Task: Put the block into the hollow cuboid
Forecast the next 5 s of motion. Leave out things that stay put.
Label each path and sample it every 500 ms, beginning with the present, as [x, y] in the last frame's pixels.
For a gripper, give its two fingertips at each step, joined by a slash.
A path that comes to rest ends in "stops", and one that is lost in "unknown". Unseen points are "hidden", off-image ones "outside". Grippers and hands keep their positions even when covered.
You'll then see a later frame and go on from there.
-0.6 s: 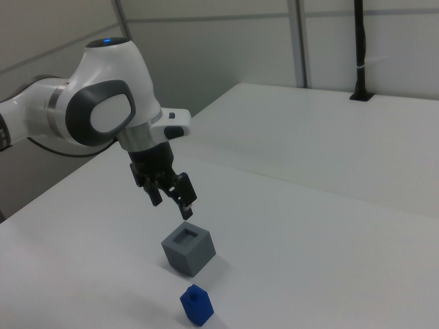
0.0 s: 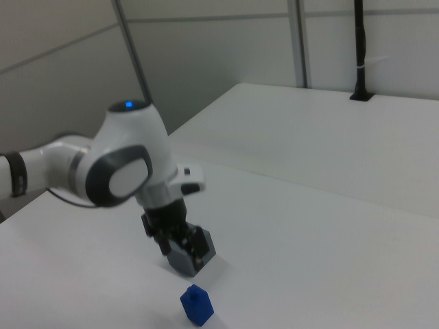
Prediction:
blue block: [197, 305] [197, 305] [197, 305] [192, 275] [187, 245] [183, 222] [181, 224] [179, 226] stops
gripper: [199, 266]/[169, 253] [201, 308]/[172, 293] [207, 317]/[180, 303] [204, 302]/[188, 294] [199, 243]/[183, 237] [187, 225]/[173, 221] [185, 227]/[173, 221] [181, 229]/[170, 222] [183, 229]/[171, 223] [187, 229]/[175, 224] [186, 232]/[173, 227]

